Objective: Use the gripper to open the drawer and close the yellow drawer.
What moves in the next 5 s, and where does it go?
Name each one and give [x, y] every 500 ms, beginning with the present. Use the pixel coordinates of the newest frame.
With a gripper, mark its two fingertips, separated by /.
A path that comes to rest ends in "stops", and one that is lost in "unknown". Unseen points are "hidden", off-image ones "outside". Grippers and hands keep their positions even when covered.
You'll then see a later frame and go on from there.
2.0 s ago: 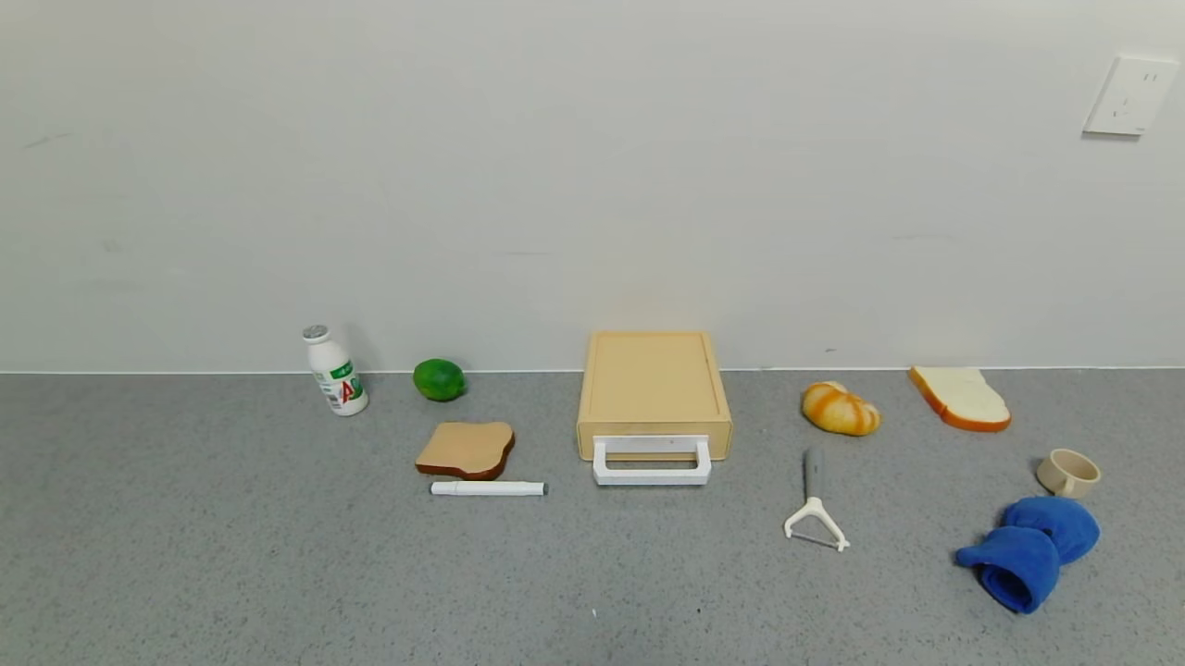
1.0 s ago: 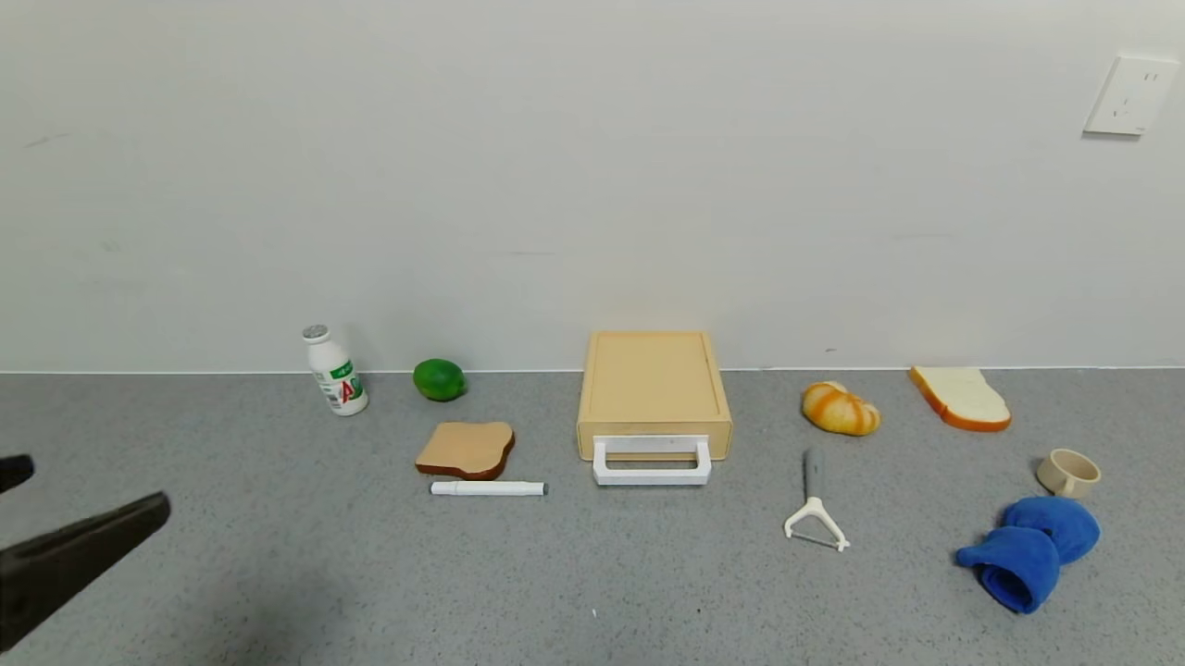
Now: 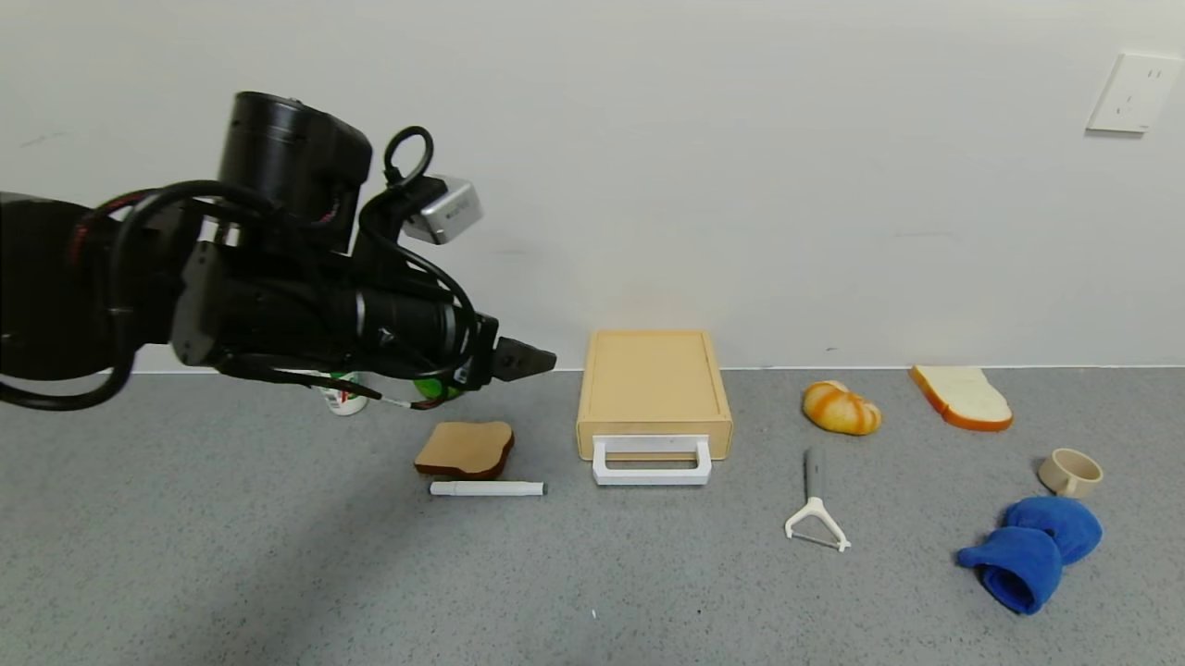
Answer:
robot's left gripper: [467, 332]/[548, 364] [547, 377]/[595, 403] [576, 416]/[579, 419] [594, 427]/[596, 431] [626, 450]/[628, 453] [616, 455]/[617, 459] [619, 454]/[620, 458] [621, 454]/[622, 457] [626, 454]/[627, 458] [626, 460]/[628, 463] [618, 480]/[621, 483]

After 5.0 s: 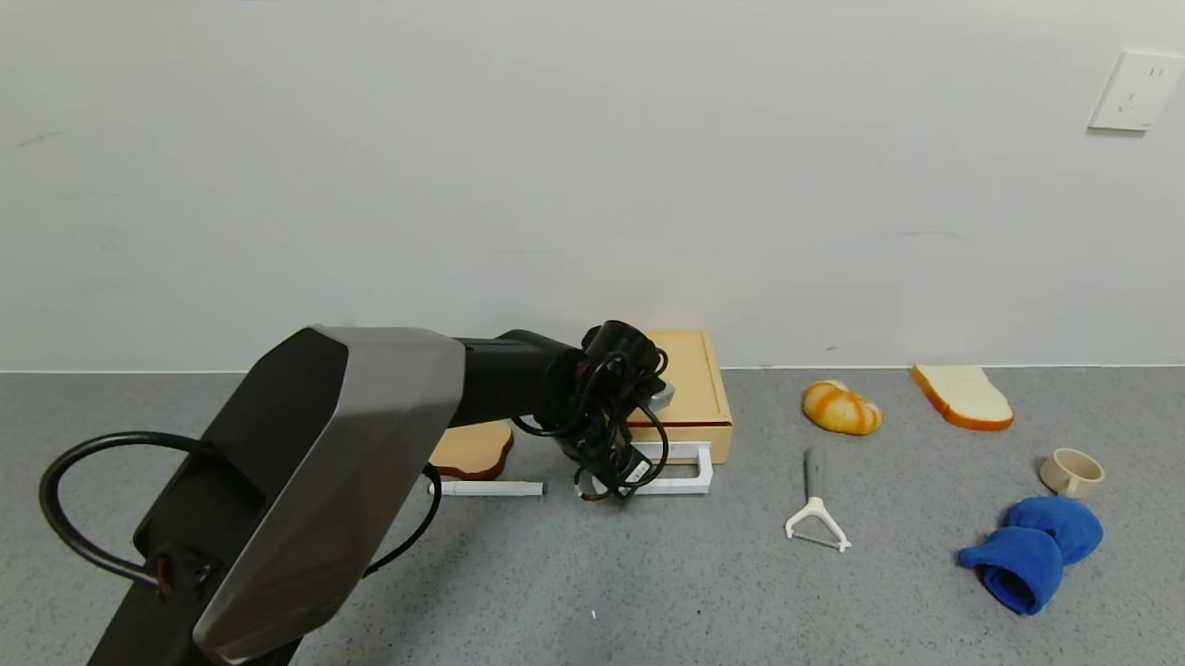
yellow drawer with white handle: [654, 411] [655, 427] [655, 442] [657, 457] [658, 473] [659, 486] [659, 494] [659, 502] stops
robot's left gripper: [618, 480]/[621, 483] [616, 499]/[619, 501] [621, 517]/[624, 519] [622, 536]/[625, 538] [623, 558]/[628, 560] [620, 585]/[624, 587] [611, 602]/[616, 604] [615, 609]/[620, 612] [619, 593]/[624, 596] [613, 605]/[618, 607] [613, 605]/[618, 606]

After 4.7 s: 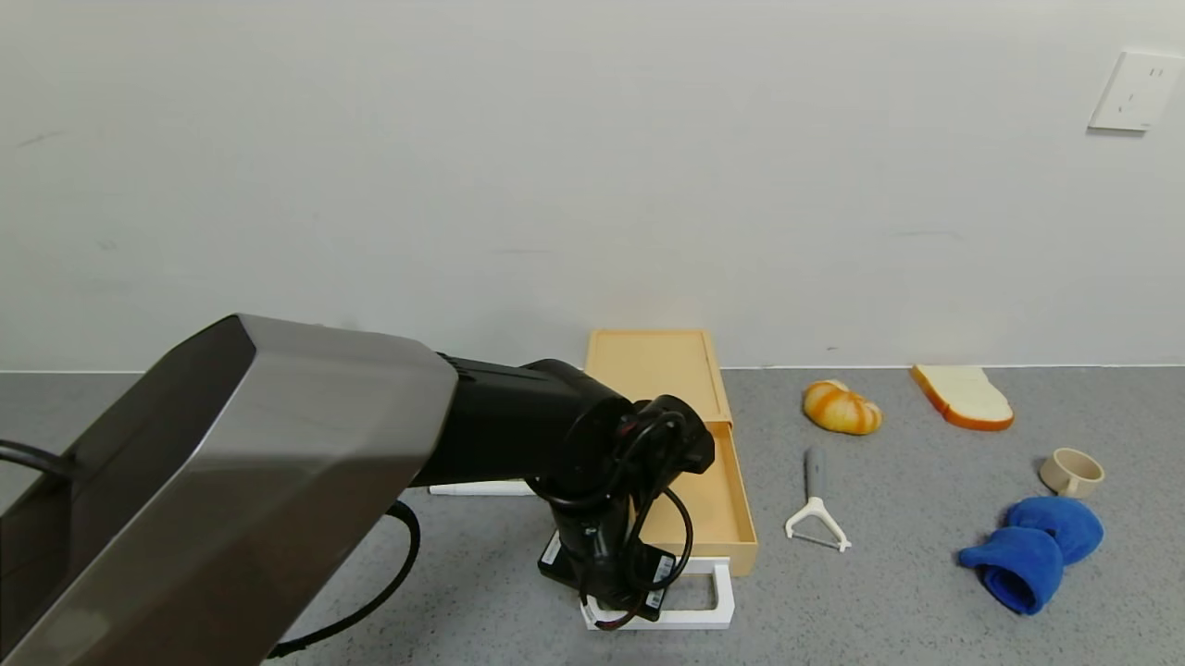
robot's left gripper: [612, 607]/[617, 609] [614, 578]/[619, 580] [556, 457]/[562, 458] [476, 390]/[481, 391] [457, 386]/[462, 386] [482, 415]/[487, 415] [569, 484]/[575, 484] [625, 560]/[631, 559] [640, 634]/[646, 634] outside outside

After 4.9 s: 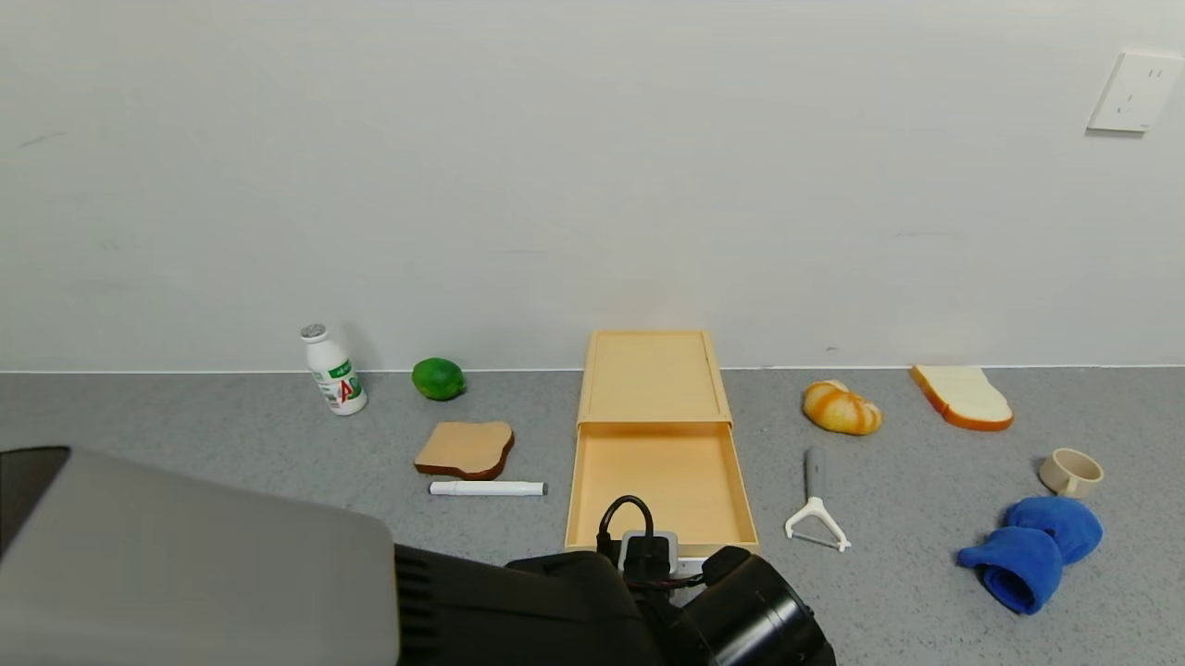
yellow drawer with white handle: [659, 511] [659, 511] [659, 511] [659, 506] [659, 494] [658, 470] [656, 445] [655, 422] [654, 410] stops
robot's left gripper: outside [651, 664]/[657, 664] [647, 655]/[652, 655] [644, 646]/[649, 646] [644, 621]/[650, 621] [646, 594]/[651, 594] [645, 566]/[650, 566] [646, 539]/[651, 539] [644, 507]/[648, 507] [643, 499]/[647, 499] [644, 495]/[648, 495]

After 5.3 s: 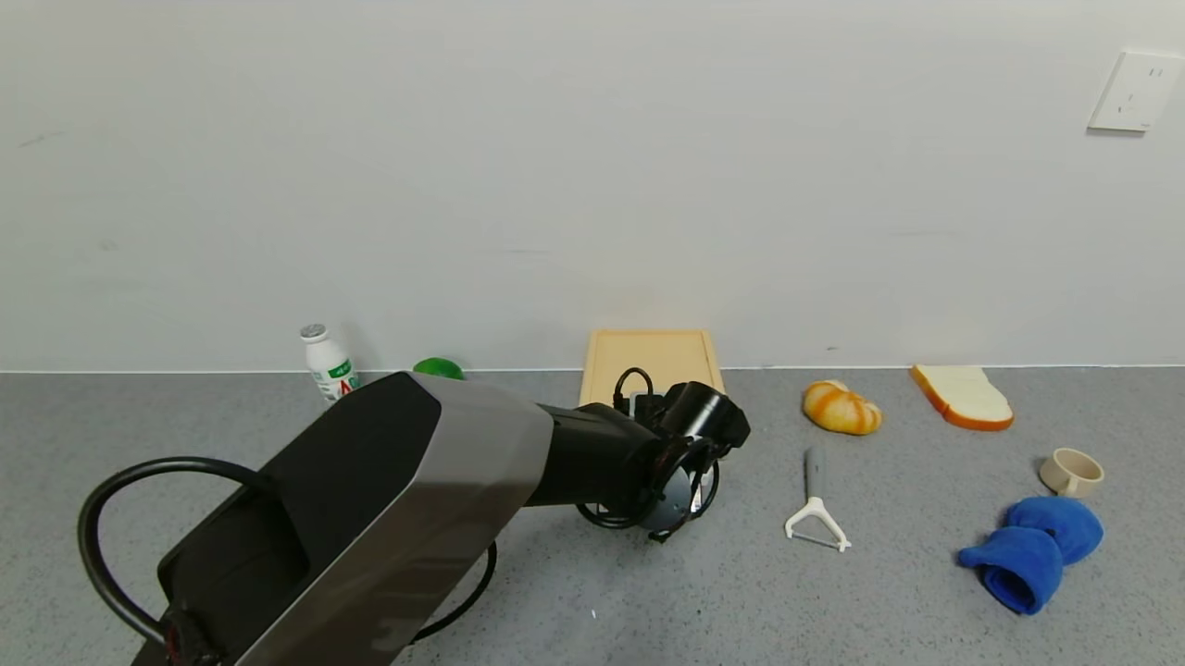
robot's left gripper: [644, 492]/[648, 492] [643, 491]/[647, 491] [632, 471]/[636, 472] [593, 406]/[598, 406] [563, 372]/[568, 372] [478, 362]/[513, 368] [429, 362]/[498, 374] [325, 366]/[416, 393] [92, 410]/[208, 447] outside outside

